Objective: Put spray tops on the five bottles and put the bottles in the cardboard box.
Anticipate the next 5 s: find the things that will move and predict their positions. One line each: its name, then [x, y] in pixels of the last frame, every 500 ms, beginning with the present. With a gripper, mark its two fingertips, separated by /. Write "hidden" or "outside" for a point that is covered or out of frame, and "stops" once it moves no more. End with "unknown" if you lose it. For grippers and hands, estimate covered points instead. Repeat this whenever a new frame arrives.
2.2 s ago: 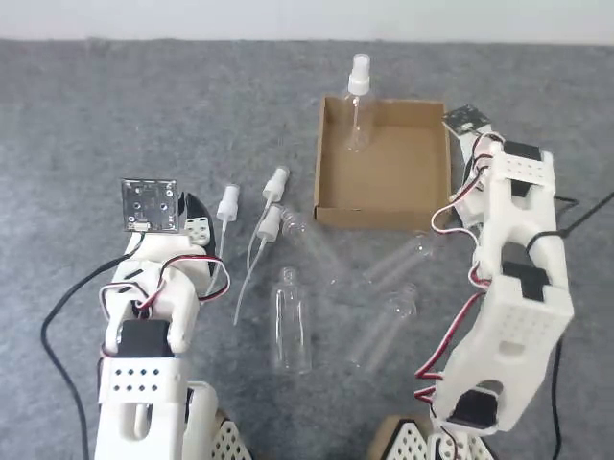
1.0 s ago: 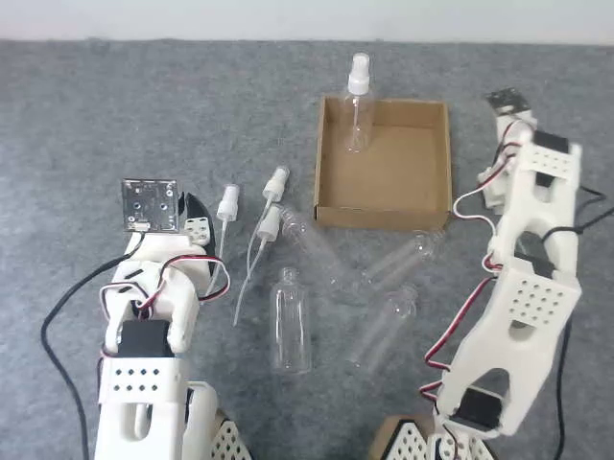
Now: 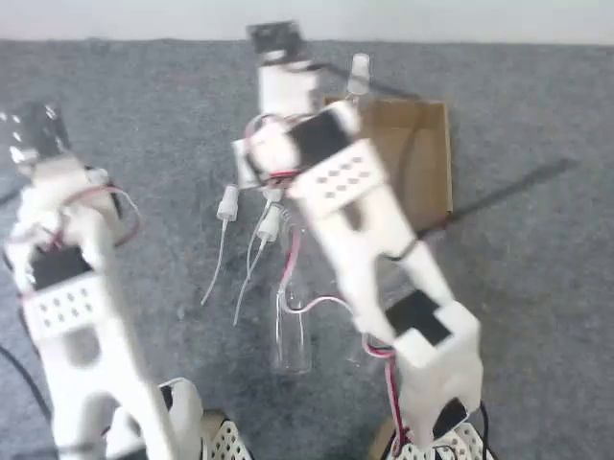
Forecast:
clear plastic bottle: [384, 330] hidden hidden [384, 330] [384, 330] [385, 331] [392, 335] [407, 337] hidden hidden hidden
left gripper: [77, 174]/[88, 172] [62, 179]/[75, 176] [77, 186]/[94, 183] [119, 196]/[143, 195] [152, 204]/[181, 207] [158, 210]/[188, 214] [158, 209]/[188, 213] [158, 209]/[188, 213] [161, 208]/[191, 212] [167, 207]/[196, 211] [183, 203]/[209, 207]
right gripper: [272, 184]/[287, 181] [244, 216]/[264, 216] [301, 208]/[326, 208] [392, 210]/[423, 211] [404, 268]/[442, 267] [365, 314]/[405, 308] [380, 309]/[413, 309] [393, 311]/[426, 313] [443, 307]/[475, 307] [517, 298]/[550, 295] [547, 295]/[578, 288]

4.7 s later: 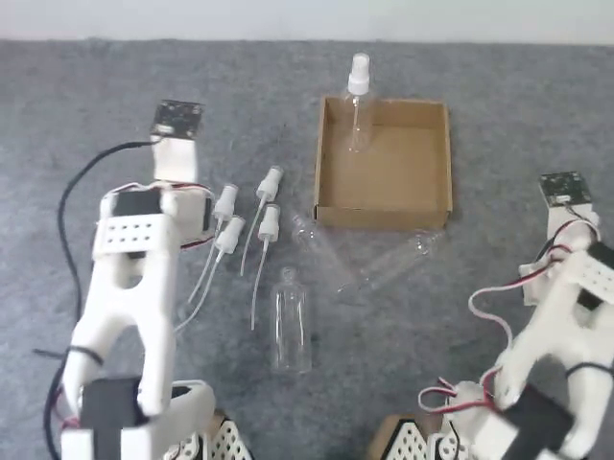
white spray top: [216, 233] [214, 233] [211, 235] [203, 245] [196, 255] [193, 259] [182, 252] [162, 201] [171, 160] [199, 165] [226, 185]
left gripper: [169, 207]/[199, 211] [192, 201]/[216, 205] [210, 198]/[228, 201] [204, 204]/[220, 207] [197, 209]/[213, 212] [195, 212]/[210, 215] [185, 187]/[201, 188] [141, 133]/[166, 130] [132, 101]/[159, 96] [162, 111]/[187, 107] [194, 135]/[220, 133]
right gripper: [547, 294]/[579, 290] [548, 295]/[578, 286] [548, 296]/[576, 282] [543, 293]/[572, 281] [537, 290]/[568, 279] [532, 293]/[564, 281] [473, 255]/[507, 241] [326, 249]/[362, 227] [245, 269]/[281, 241] [243, 270]/[277, 238] [248, 263]/[282, 230]

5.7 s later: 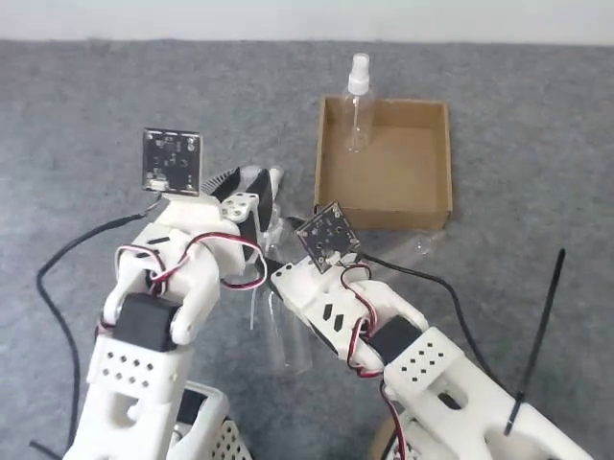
left gripper: [239, 168]/[266, 170] [232, 162]/[260, 165] [225, 157]/[254, 161] [239, 163]/[267, 169] [231, 164]/[260, 171] [224, 165]/[253, 171] [227, 162]/[258, 168] [224, 149]/[264, 156] [234, 160]/[272, 167] [244, 171]/[279, 179] [245, 180]/[280, 188]
right gripper: [255, 255]/[289, 218] [254, 254]/[288, 218] [253, 254]/[287, 218] [255, 255]/[289, 218] [253, 250]/[289, 218] [251, 246]/[290, 218] [252, 247]/[290, 218] [250, 245]/[289, 218] [256, 248]/[291, 218] [261, 251]/[292, 217] [267, 248]/[296, 213]

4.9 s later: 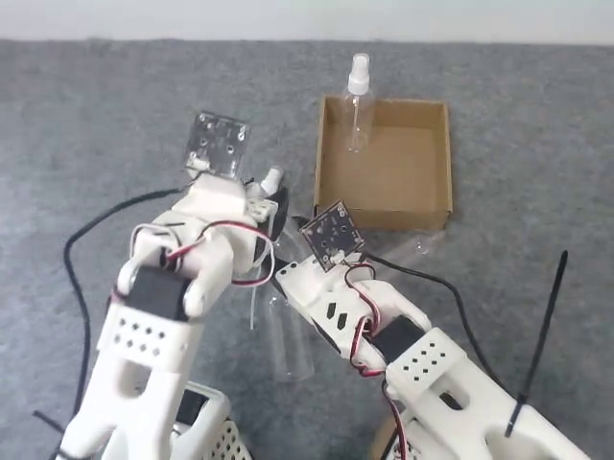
white spray top: [271, 223] [285, 202] [299, 180] [303, 159] [291, 141] [279, 123] [280, 123] [288, 134] [297, 145] [365, 117] [430, 84]
clear plastic bottle: [296, 263] [305, 240] [313, 218] [313, 198] [301, 183] [290, 167] [289, 167] [295, 177] [301, 188] [365, 155] [426, 117]
left gripper: [252, 179]/[286, 188] [216, 184]/[255, 188] [179, 188]/[225, 189] [165, 193]/[215, 193] [185, 200]/[237, 204] [205, 206]/[259, 214] [213, 210]/[271, 221] [213, 210]/[276, 225] [213, 211]/[282, 228] [215, 213]/[281, 230] [217, 215]/[278, 229]
right gripper: [266, 253]/[294, 217] [271, 227]/[306, 197] [277, 201]/[319, 178] [276, 179]/[323, 161] [264, 164]/[314, 146] [253, 150]/[304, 131] [252, 149]/[305, 131] [257, 158]/[312, 139] [263, 167]/[319, 148] [334, 133]/[383, 123] [405, 93]/[445, 93]

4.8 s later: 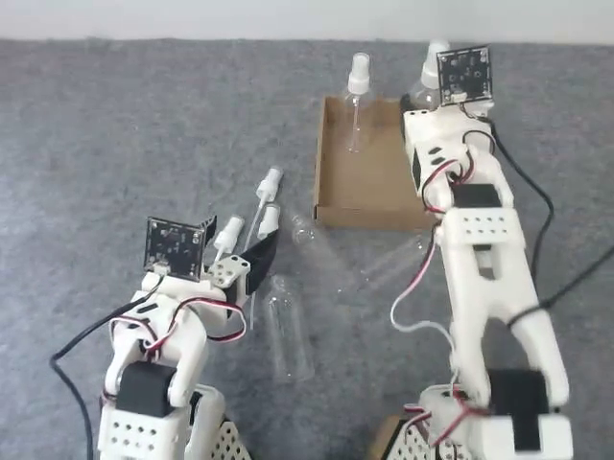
right gripper: [404, 96]/[445, 94] [406, 89]/[444, 92] [404, 95]/[441, 97] [401, 97]/[439, 99] [406, 96]/[444, 99] [405, 96]/[448, 100] [404, 92]/[453, 95] [406, 79]/[457, 82] [408, 67]/[461, 69] [415, 71]/[469, 71] [423, 115]/[477, 112]

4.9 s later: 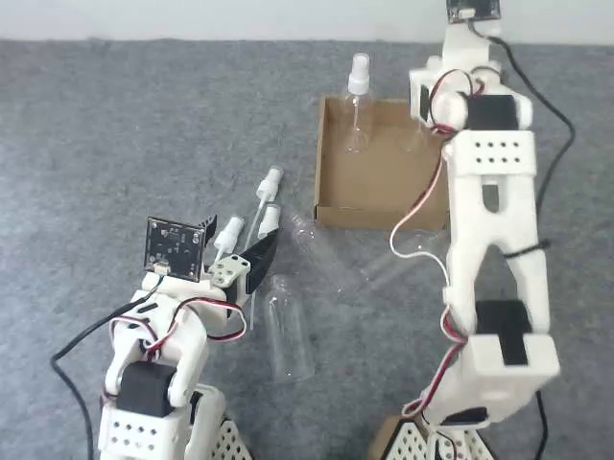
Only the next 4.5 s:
white spray top with curved tube: [215, 264] [215, 264] [215, 264] [215, 264] [215, 264] [215, 264] [215, 264] [211, 270] [206, 280] [200, 289]
clear plastic bottle: [402, 261] [402, 261] [402, 261] hidden hidden [523, 286] [524, 287] hidden hidden hidden
left gripper: [217, 215]/[278, 228] [217, 215]/[278, 228] [217, 215]/[278, 228] [219, 217]/[279, 231] [192, 206]/[254, 214] [187, 205]/[243, 213] [197, 215]/[240, 223] [202, 224]/[234, 231] [201, 232]/[227, 238] [200, 240]/[219, 245]
right gripper: [427, 95]/[482, 91] [402, 195]/[456, 197] [380, 247]/[422, 265] [405, 259]/[430, 279] [480, 290]/[510, 297] [516, 308]/[546, 301] [520, 314]/[549, 299] [521, 305]/[550, 290] [522, 288]/[552, 274] [523, 270]/[553, 258]

